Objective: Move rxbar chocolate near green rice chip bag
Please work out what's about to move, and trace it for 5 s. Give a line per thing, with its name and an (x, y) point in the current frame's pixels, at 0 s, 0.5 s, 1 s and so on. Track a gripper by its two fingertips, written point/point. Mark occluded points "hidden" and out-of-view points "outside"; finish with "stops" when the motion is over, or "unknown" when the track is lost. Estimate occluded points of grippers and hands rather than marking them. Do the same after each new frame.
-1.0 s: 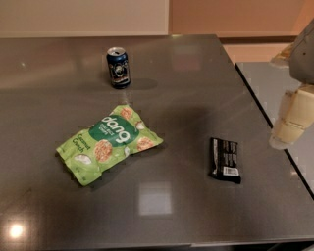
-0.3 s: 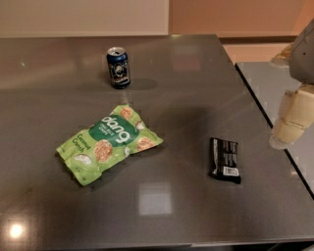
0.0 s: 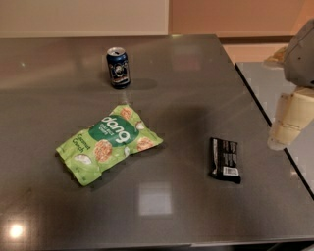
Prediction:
black snack bar: (225, 160) (225, 160) (225, 160) (225, 160) (225, 160) (225, 160) (225, 161) (225, 161) (226, 161) (217, 145) (203, 132)
robot gripper: (263, 64)/(274, 148) (241, 74)/(265, 155) (224, 91)/(259, 168) (217, 101)/(254, 176) (211, 111)/(249, 183) (206, 120)/(246, 189) (211, 131)/(241, 185) (215, 142)/(235, 179) (216, 144)/(235, 178) (210, 130)/(226, 163) (197, 118)/(212, 149)

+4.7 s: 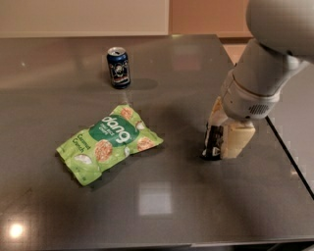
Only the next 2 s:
black snack bar: (214, 140) (198, 129) (181, 118) (168, 112) (162, 114)
robot gripper: (208, 125)/(223, 157) (192, 114)/(207, 145) (177, 103)/(191, 133) (165, 97)/(178, 126) (160, 100)/(171, 128)

